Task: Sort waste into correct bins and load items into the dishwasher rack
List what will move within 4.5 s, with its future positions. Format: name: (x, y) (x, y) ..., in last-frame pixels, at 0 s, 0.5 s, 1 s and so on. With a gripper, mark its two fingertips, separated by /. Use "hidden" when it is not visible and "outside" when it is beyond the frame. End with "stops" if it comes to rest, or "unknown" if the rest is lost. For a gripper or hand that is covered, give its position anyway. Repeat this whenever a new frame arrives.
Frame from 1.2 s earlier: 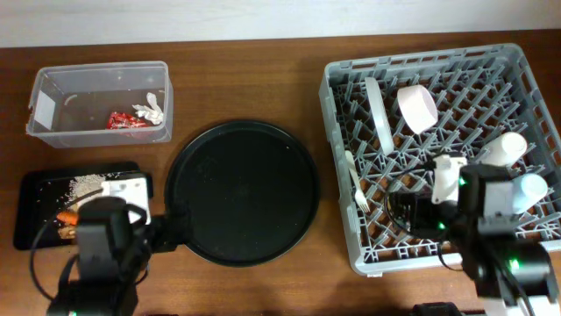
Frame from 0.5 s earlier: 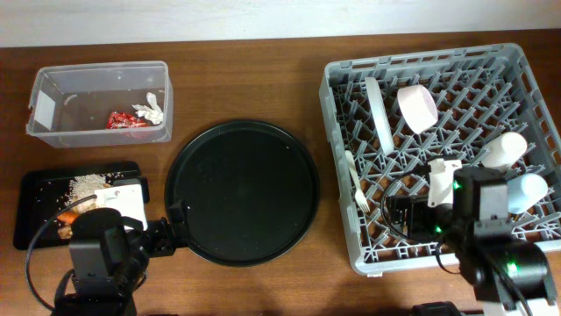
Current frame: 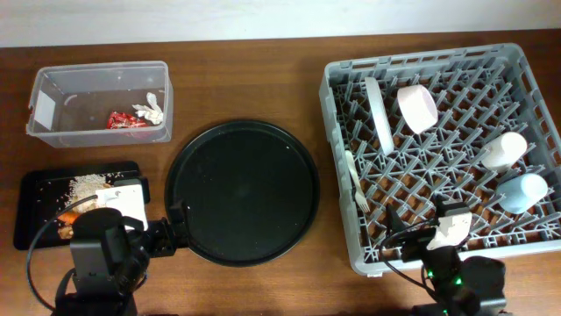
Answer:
robot's left gripper: (133, 210)/(183, 203) (133, 210)/(183, 203) (133, 210)/(183, 203) (133, 210)/(183, 203) (134, 215)/(183, 209) (140, 199)/(188, 196) (145, 201)/(193, 201) stops
robot's right gripper: (389, 204)/(435, 196) (391, 189)/(437, 183) (387, 194)/(433, 189) stops

